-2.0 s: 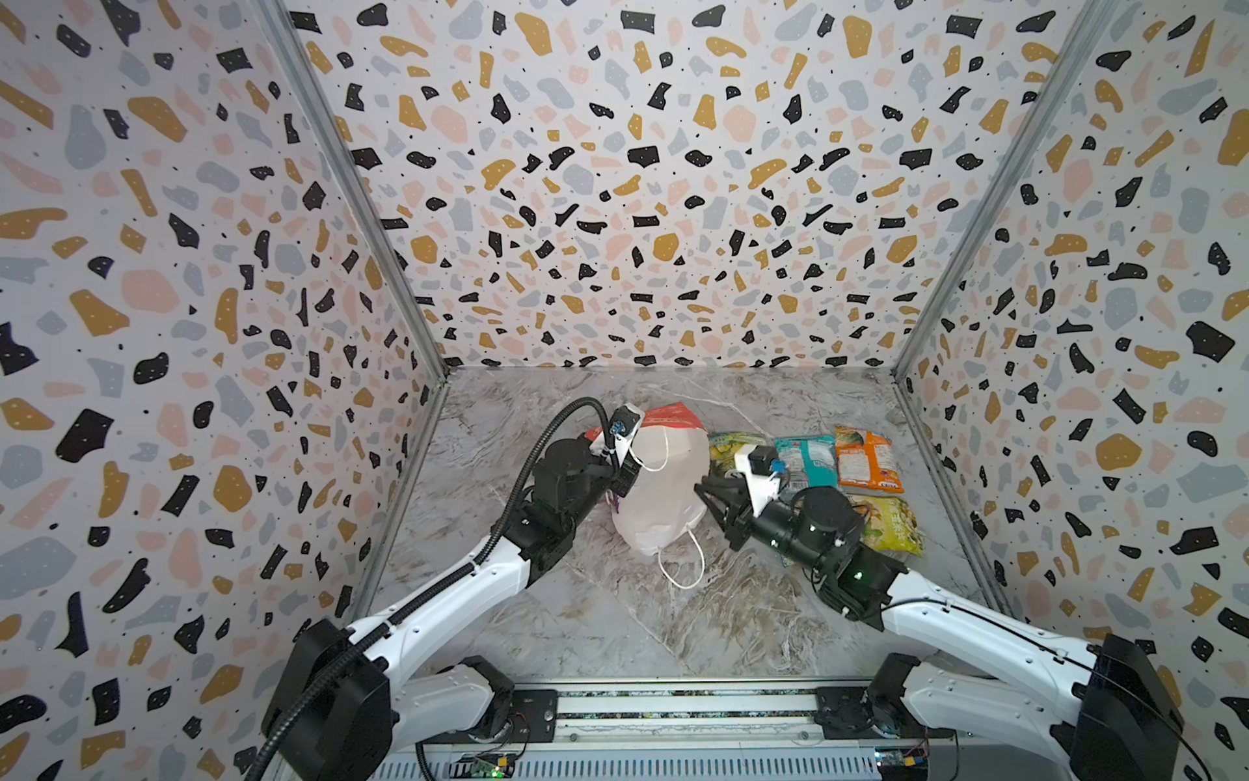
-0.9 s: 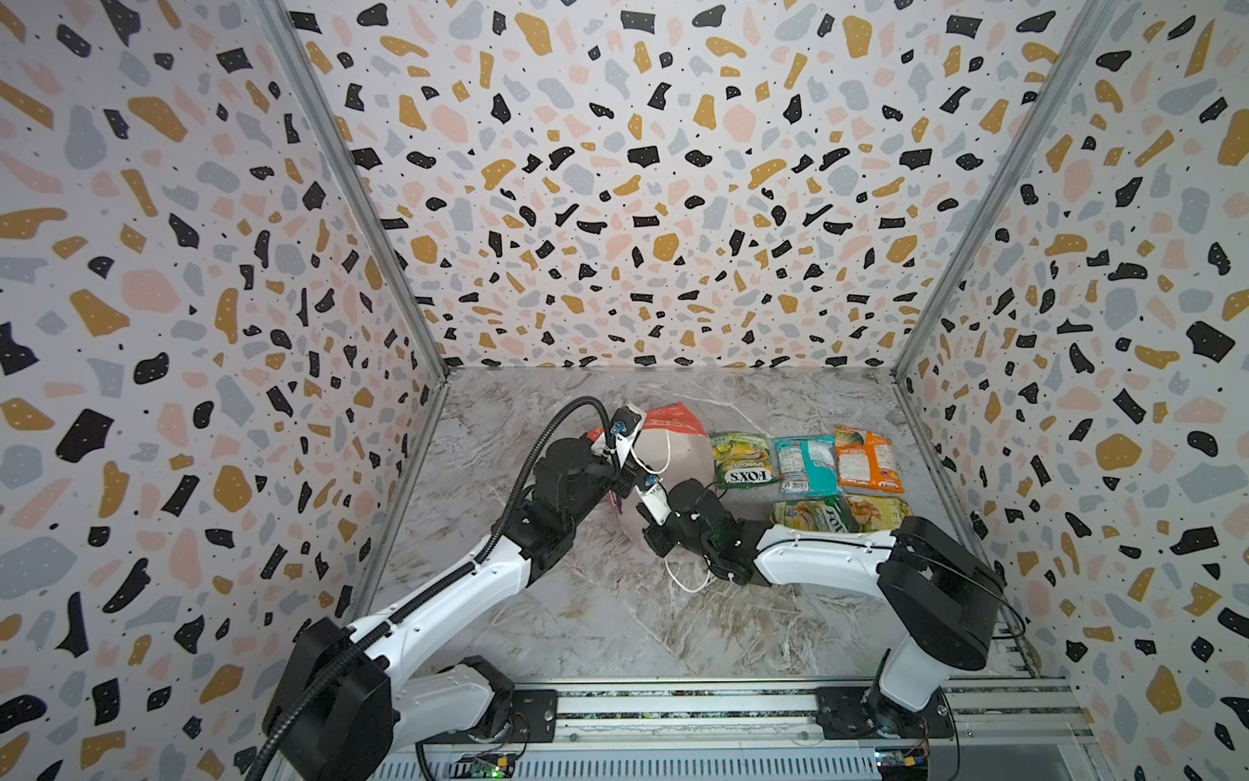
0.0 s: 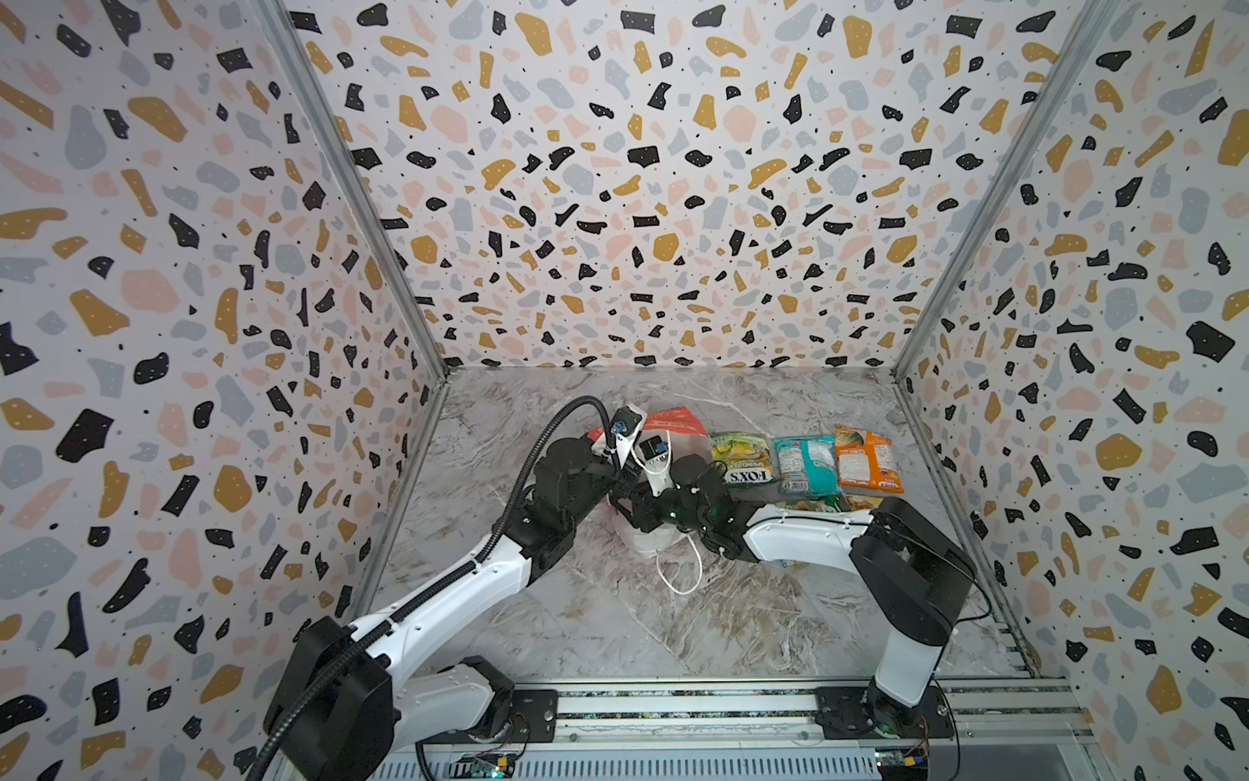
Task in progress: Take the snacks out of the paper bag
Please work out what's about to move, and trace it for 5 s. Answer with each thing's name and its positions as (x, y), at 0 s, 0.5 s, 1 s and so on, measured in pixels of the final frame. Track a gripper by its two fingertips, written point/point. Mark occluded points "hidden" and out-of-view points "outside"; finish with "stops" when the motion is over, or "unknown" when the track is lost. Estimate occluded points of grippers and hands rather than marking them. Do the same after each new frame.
purple snack packet: hidden hidden hidden hidden (636, 498) (647, 490) (667, 499) (711, 484) (754, 467) (760, 488) (750, 517)
robot's right gripper: (611, 499)/(627, 491) (612, 486)/(630, 480) (615, 477)/(625, 474) (622, 475)/(623, 474) (628, 488)/(629, 488) (647, 495)/(647, 495) (668, 506)/(668, 506) (703, 485)/(704, 484) (753, 465)/(753, 465) (759, 487)/(760, 487) (745, 519)/(745, 519)

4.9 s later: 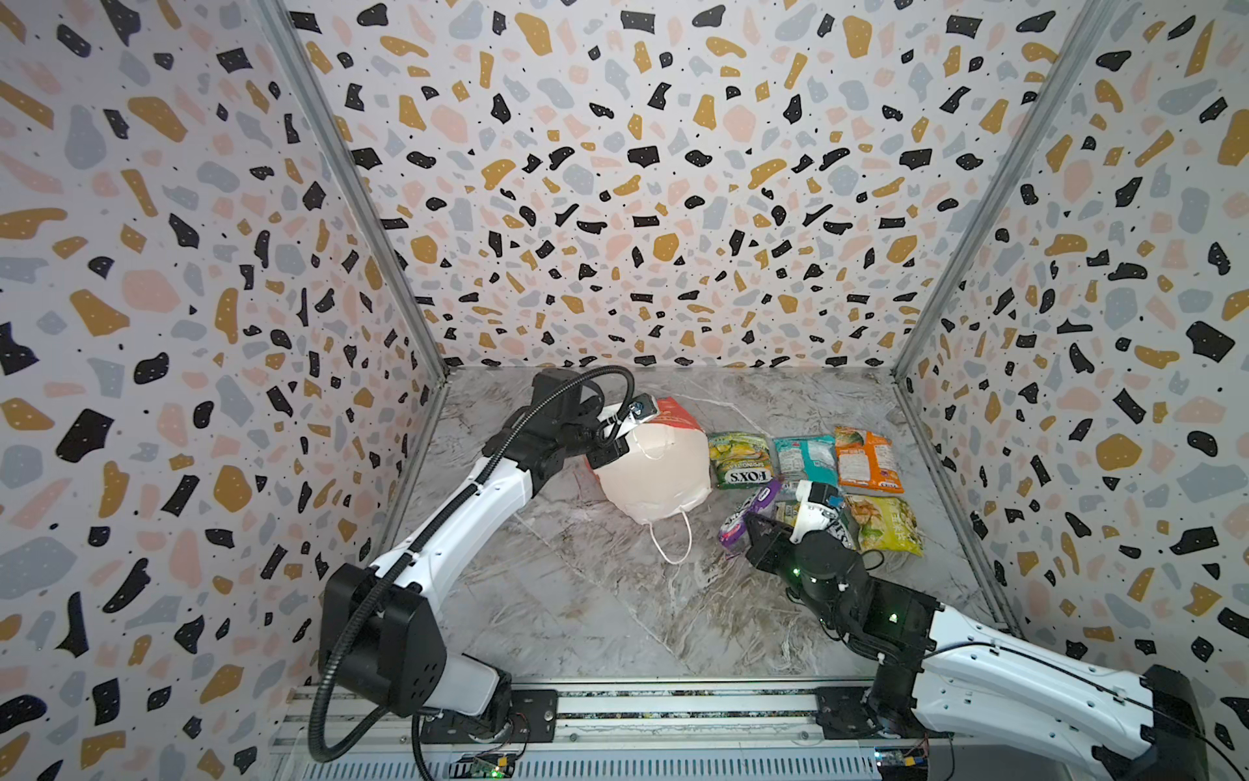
red and white paper bag: (652, 461) (652, 473) (647, 458) (644, 440) stops
robot's left gripper: (634, 425)/(635, 426) (640, 433)/(640, 434) (638, 435)/(638, 437) (636, 383)/(641, 417) (605, 336)/(630, 387) (516, 339)/(577, 352) (500, 456)/(551, 447) (497, 456)/(550, 446) (497, 455)/(551, 446) (458, 457)/(514, 435) (460, 488)/(513, 470)
robot's right gripper: (747, 516)/(748, 516) (738, 530)/(739, 530) (738, 535)/(738, 536) (742, 519)/(744, 520) (743, 496)/(755, 513) (711, 469)/(726, 474) (705, 526)/(711, 525) (711, 524)/(717, 524) (713, 508)/(725, 510) (781, 443)/(833, 452) (852, 478)/(907, 497)

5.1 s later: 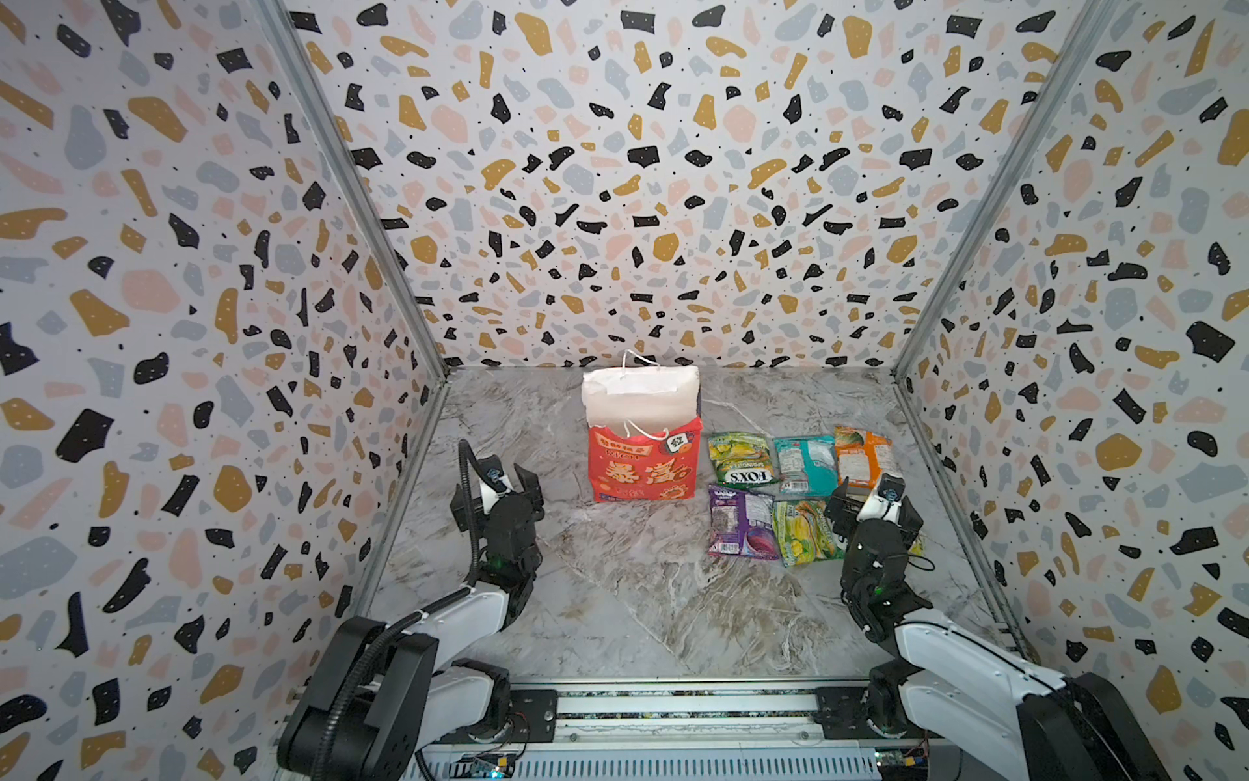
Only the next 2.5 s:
robot's left gripper: (460, 487)/(513, 468) (472, 470)/(526, 459) (456, 469)/(511, 452) (459, 488)/(513, 471) (477, 499)/(530, 489) (473, 499)/(526, 488)
robot's right gripper: (849, 480)/(904, 498) (848, 489)/(901, 507) (845, 480)/(897, 495) (845, 479)/(897, 492) (824, 480)/(874, 484) (820, 479)/(869, 481)

